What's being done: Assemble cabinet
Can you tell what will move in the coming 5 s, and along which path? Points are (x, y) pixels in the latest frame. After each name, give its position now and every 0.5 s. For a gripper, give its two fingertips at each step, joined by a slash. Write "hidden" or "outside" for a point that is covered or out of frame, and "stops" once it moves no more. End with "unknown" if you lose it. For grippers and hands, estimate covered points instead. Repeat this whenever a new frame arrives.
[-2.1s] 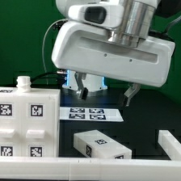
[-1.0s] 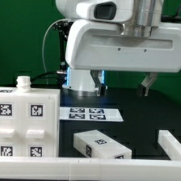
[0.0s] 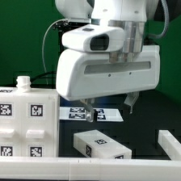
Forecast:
white rectangular cabinet top: (102, 147) (102, 147) (102, 147) (102, 147) (102, 147) (102, 148) (102, 148) (101, 148) (99, 149) stops
gripper: (95, 119)/(123, 114) (102, 127)/(128, 121) (104, 130)/(128, 124) (100, 144)/(125, 138) (96, 151)/(121, 145) (96, 151)/(121, 145) (97, 149)/(122, 143) (98, 149)/(123, 141) (91, 150)/(117, 143) (90, 147)/(117, 141) (87, 151)/(114, 145)

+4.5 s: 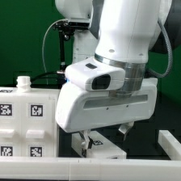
white rectangular cabinet top: (98, 149) (97, 148) (97, 148) (97, 147) (86, 103) (80, 77) (68, 71) (39, 51) (38, 55) (37, 58) (34, 63)
gripper: (90, 147)/(117, 141) (87, 151)/(114, 145) (85, 159)/(112, 152) (87, 157)/(111, 152) (94, 120)/(119, 116) (65, 82)/(93, 81) (61, 75)/(88, 73) (24, 54)/(55, 54) (24, 56)/(55, 56) (23, 62)/(53, 61) (16, 71)/(46, 69)

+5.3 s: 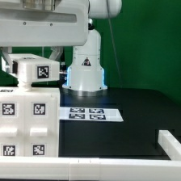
white rectangular cabinet top: (30, 67) (31, 68) (32, 68) (31, 68) (31, 68) (31, 68) (32, 66) (30, 66) (28, 68) (27, 70) (26, 74)
gripper: (15, 73)/(46, 71) (16, 73)/(46, 71) (17, 73)/(47, 71) (17, 73)/(47, 71) (17, 74)/(47, 71) (17, 74)/(47, 71) (18, 72)/(48, 69) (18, 73)/(48, 70) (14, 74)/(45, 72) (13, 76)/(43, 74) (13, 81)/(43, 78)

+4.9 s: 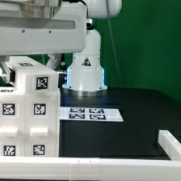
white rectangular cabinet top: (26, 74) (25, 74) (25, 75) (24, 75) (23, 76) (22, 78) (22, 78) (22, 78) (22, 78) (23, 78) (20, 78)
gripper: (13, 81)/(43, 78) (13, 82)/(43, 78) (12, 82)/(42, 79) (9, 82)/(44, 79) (3, 67)/(39, 65) (8, 65)/(42, 60) (3, 68)/(38, 64) (4, 73)/(39, 68) (4, 80)/(39, 75) (7, 80)/(37, 75) (5, 79)/(37, 77)

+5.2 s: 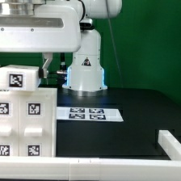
white rectangular cabinet top: (19, 78) (20, 78) (21, 78) stops
gripper: (5, 77)/(38, 77) (9, 77)/(38, 80) (14, 76)/(34, 80) (22, 77)/(26, 81) (27, 77)/(19, 82) (29, 66)/(19, 70) (28, 66)/(24, 68) (24, 66)/(41, 66) (17, 67)/(46, 66) (15, 63)/(55, 63) (13, 64)/(51, 62)

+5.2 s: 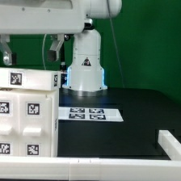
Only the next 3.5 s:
gripper: (14, 64)/(48, 61) (16, 69)/(39, 64) (16, 72)/(33, 66) (13, 77)/(30, 70) (12, 82)/(29, 74) (12, 81)/(29, 75) (7, 80)/(34, 75) (8, 79)/(39, 78)

